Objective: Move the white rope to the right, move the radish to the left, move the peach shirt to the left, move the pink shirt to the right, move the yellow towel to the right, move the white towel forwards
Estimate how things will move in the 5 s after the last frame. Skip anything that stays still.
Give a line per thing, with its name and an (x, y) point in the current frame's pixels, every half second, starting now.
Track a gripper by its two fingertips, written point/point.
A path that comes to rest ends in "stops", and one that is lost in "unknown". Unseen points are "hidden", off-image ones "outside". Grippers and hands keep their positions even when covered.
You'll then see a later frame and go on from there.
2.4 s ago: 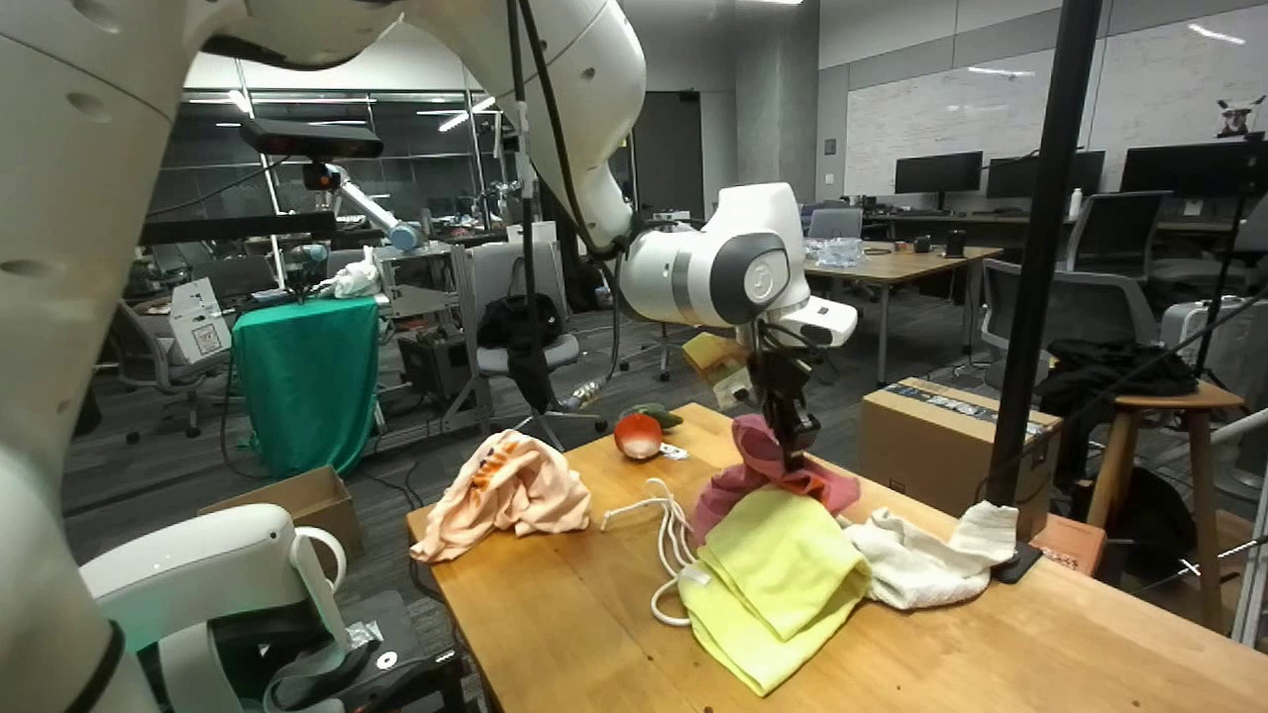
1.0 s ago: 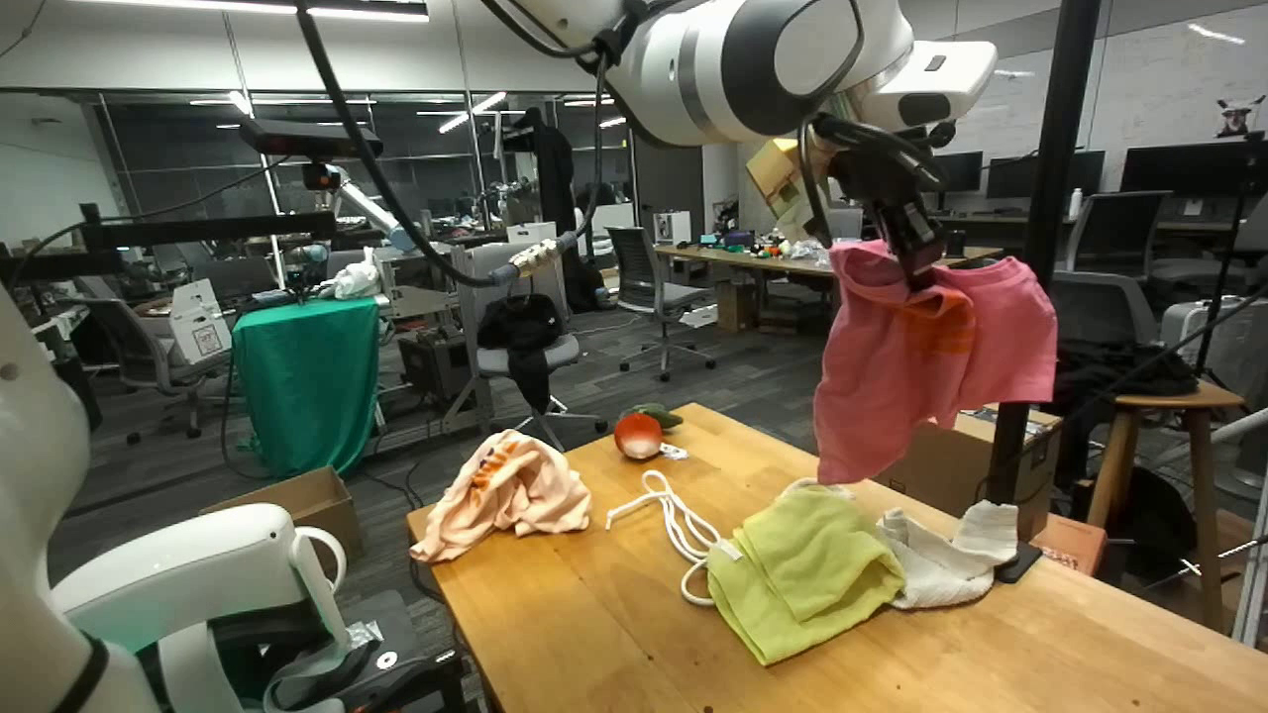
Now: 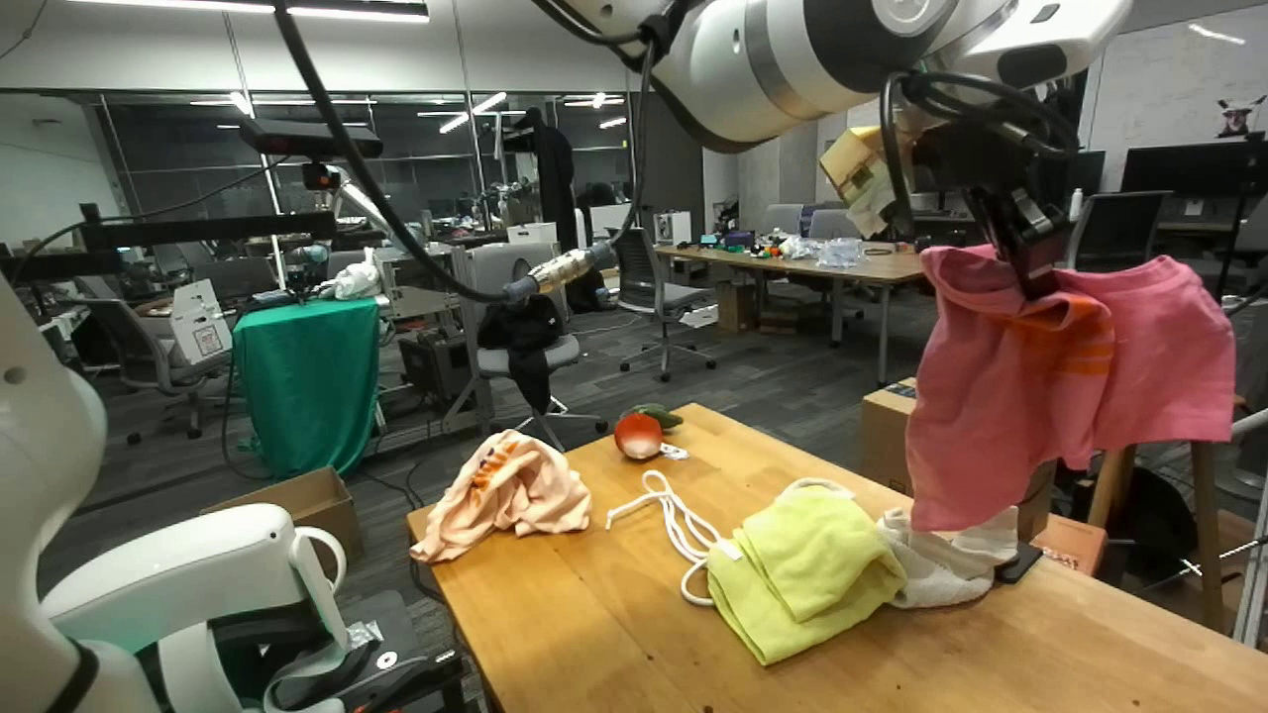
pink shirt: (1050, 372) (1114, 410) (1162, 463) (1170, 522) (1144, 574) (1119, 601) (1090, 613) stops
gripper: (1046, 292)/(1041, 287) (1104, 331)/(1098, 326) (1199, 379)/(1193, 373) (1207, 447)/(1201, 441) (1174, 516)/(1169, 510) (1111, 549)/(1108, 543) (1059, 570)/(1056, 564) (1068, 592)/(1064, 580) (1072, 595)/(1055, 551) (1044, 526)/(1013, 478) (970, 506)/(936, 466)

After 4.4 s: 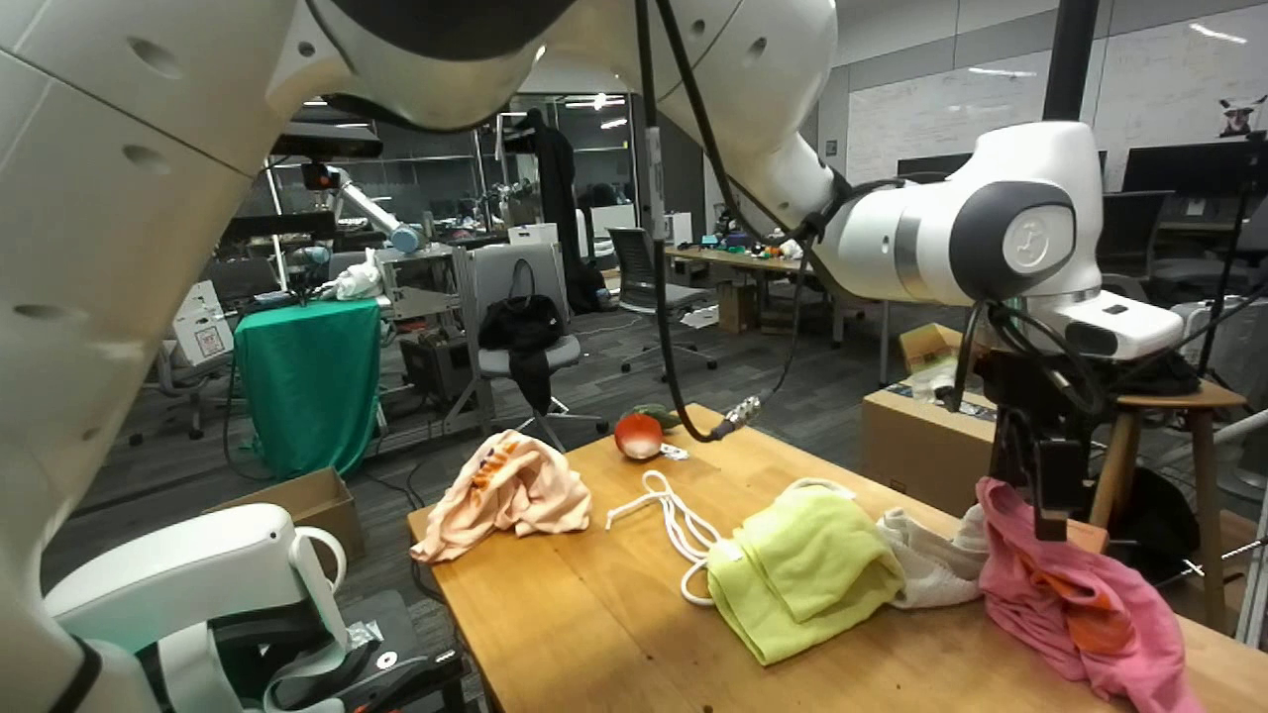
gripper: (1055, 540)/(1025, 490) (993, 501)/(959, 461) (850, 535)/(811, 498) (763, 549)/(717, 520) (759, 510)/(704, 489) (751, 477)/(700, 454) (773, 502)/(729, 475) (795, 522)/(751, 492) (812, 530)/(770, 500) (816, 540)/(776, 510) (813, 541)/(792, 525)

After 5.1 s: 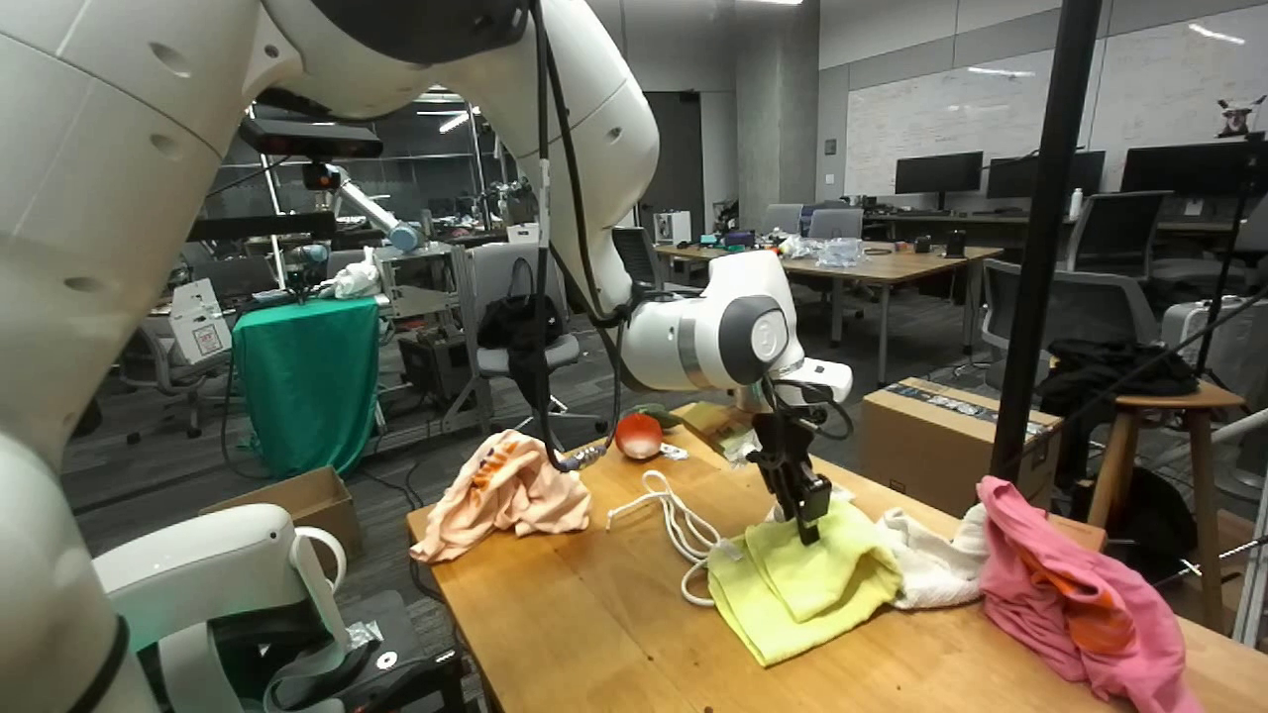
yellow towel: (802, 578) (819, 582) (842, 578) (900, 575) (917, 562) (898, 564) (902, 597) (915, 659) (923, 711) hidden hidden
gripper: (811, 540)/(797, 529) (836, 535)/(832, 532) (878, 512)/(873, 510) (910, 489)/(905, 489) (896, 461)/(892, 461) (869, 449)/(866, 452) (874, 465)/(871, 468) (913, 532)/(911, 535) (992, 681)/(988, 682) outside outside

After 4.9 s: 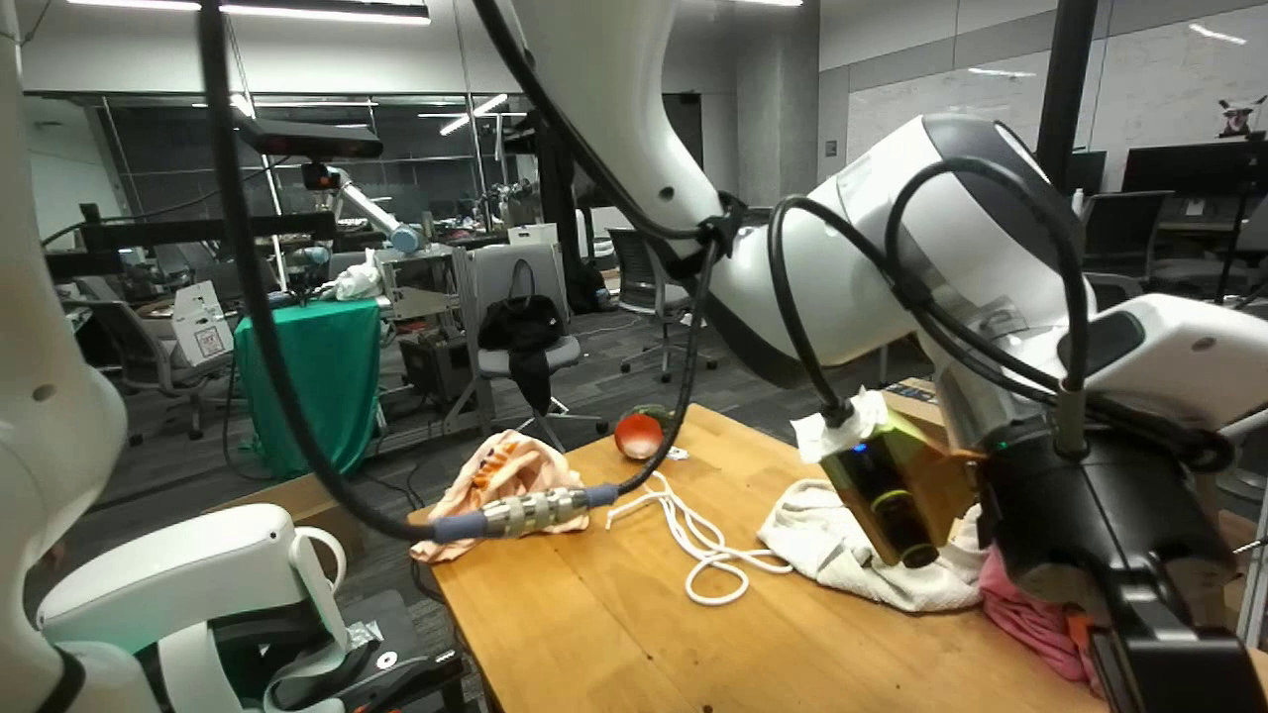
gripper: outside outside outside outside outside outside outside outside (903, 587)/(889, 567) (822, 516)/(798, 487) (810, 498)/(779, 466)

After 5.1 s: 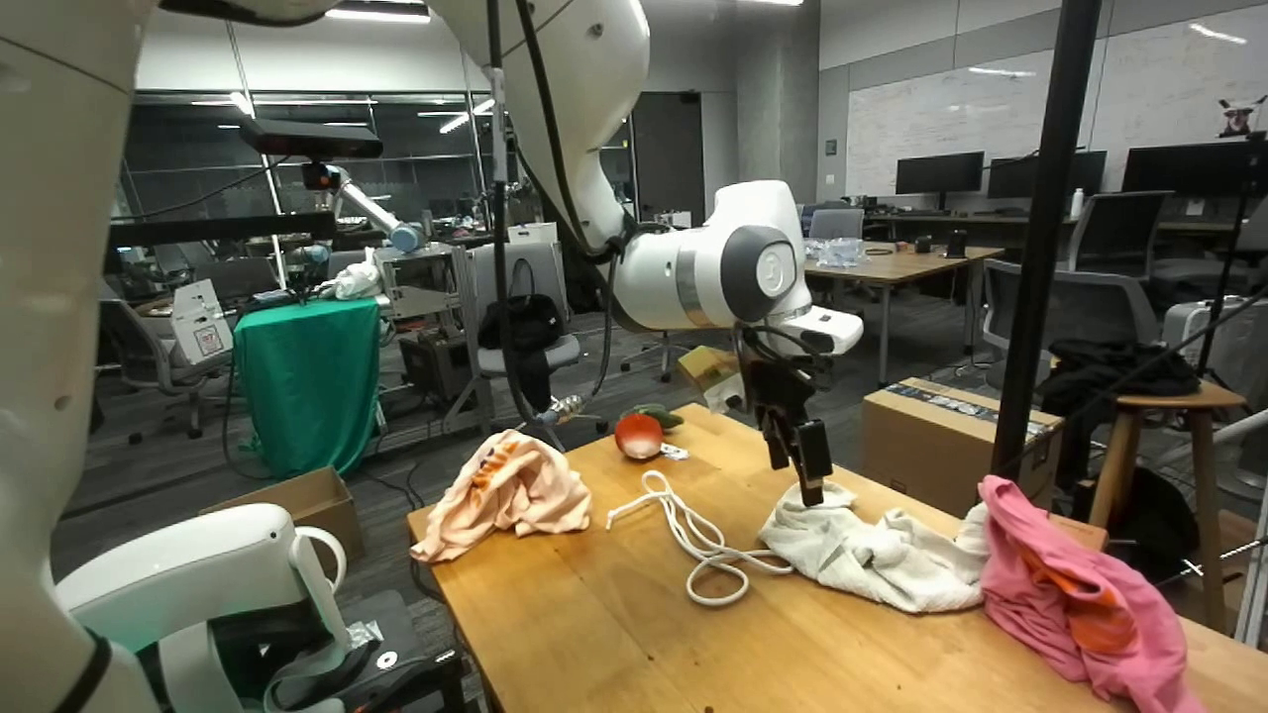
white towel: (882, 553) (882, 553) (882, 553) (882, 553) (882, 553) (884, 554) (890, 556) (896, 547) (895, 532) (864, 542) (833, 552)
gripper: (814, 502)/(782, 469) (847, 538)/(812, 502) (861, 568)/(827, 523) (857, 605)/(825, 552) (843, 598)/(812, 547) (843, 596)/(811, 548) (858, 597)/(843, 574) (864, 568)/(859, 562) (866, 517)/(860, 512) (863, 481)/(855, 477) (829, 488)/(820, 484)

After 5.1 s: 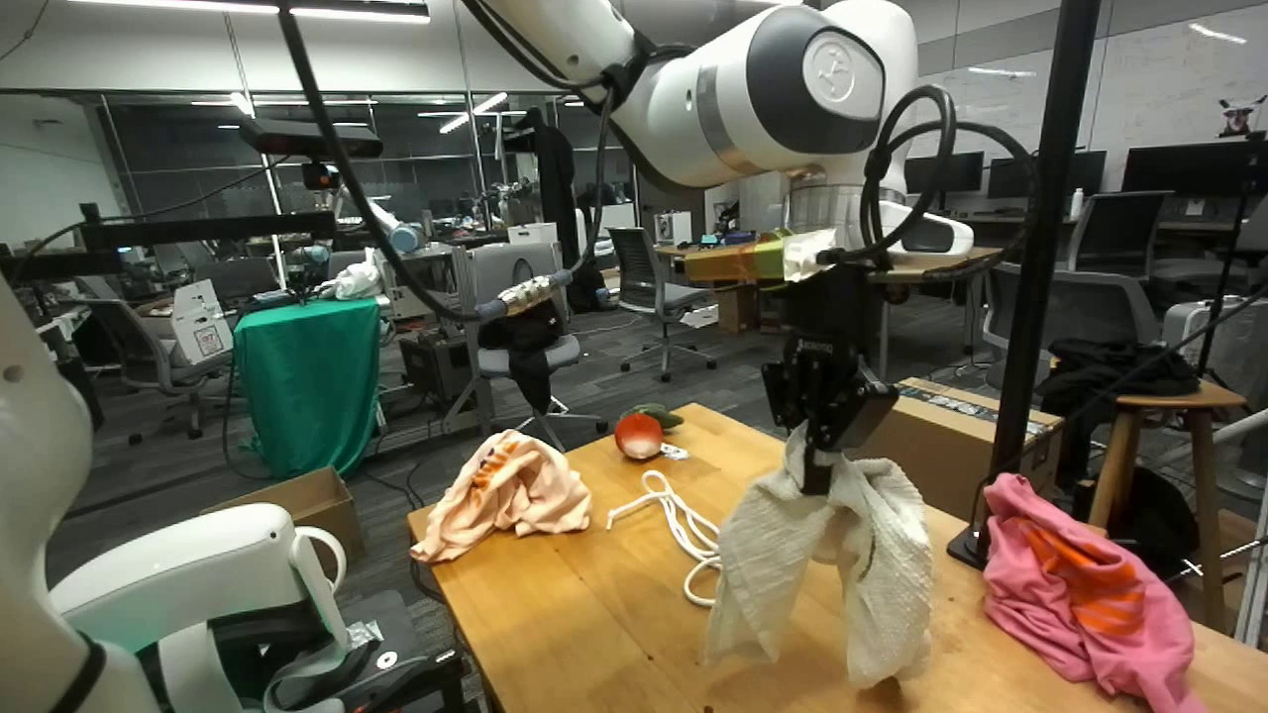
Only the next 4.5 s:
white towel: (824, 555) (752, 599) (676, 618) (659, 618) (641, 618) (634, 622) (648, 639) (661, 659) (670, 670) (679, 680)
gripper: (818, 495)/(809, 490) (749, 516)/(739, 511) (673, 531)/(662, 526) (605, 532)/(595, 527) (602, 542)/(592, 536) (630, 550)/(621, 545) (655, 580)/(646, 574) (673, 615)/(649, 600) (699, 617)/(635, 576) (732, 523)/(656, 494)

